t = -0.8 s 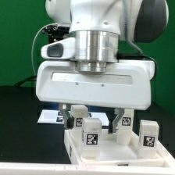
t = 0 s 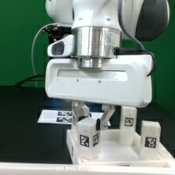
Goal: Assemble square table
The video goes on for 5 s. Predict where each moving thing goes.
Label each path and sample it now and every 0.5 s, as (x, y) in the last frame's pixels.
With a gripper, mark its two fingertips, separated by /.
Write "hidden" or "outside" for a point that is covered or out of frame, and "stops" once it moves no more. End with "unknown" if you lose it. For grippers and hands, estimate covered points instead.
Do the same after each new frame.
white table leg with tags: (89, 139) (90, 140) (91, 140) (92, 140) (92, 141) (93, 141) (92, 141) (91, 141) (91, 142) stops
white square tabletop: (114, 151) (119, 152) (121, 153) stops
white table leg with tags: (80, 124) (85, 125) (88, 126) stops
white table leg with tags: (128, 126) (134, 127) (137, 128) stops
white table leg with tags: (150, 141) (153, 143) (154, 144) stops
gripper: (85, 127)/(99, 129) (90, 127)/(96, 131) (97, 128)/(95, 132) (91, 127)/(111, 135) (84, 129)/(117, 134) (88, 130)/(109, 132) (88, 129)/(98, 133) (89, 129)/(92, 133) (76, 128)/(100, 135) (81, 129)/(116, 135) (86, 130)/(112, 135)

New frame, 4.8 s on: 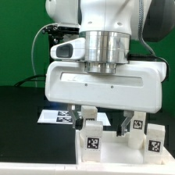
gripper: (82, 130)/(117, 135) (89, 131)/(102, 134) (96, 131)/(99, 135) (98, 130)/(98, 138) (83, 128)/(106, 135) (78, 129)/(114, 131) (84, 129)/(104, 131) (87, 129)/(100, 131) (94, 128)/(97, 132) (98, 128)/(95, 132) (96, 127)/(95, 134)

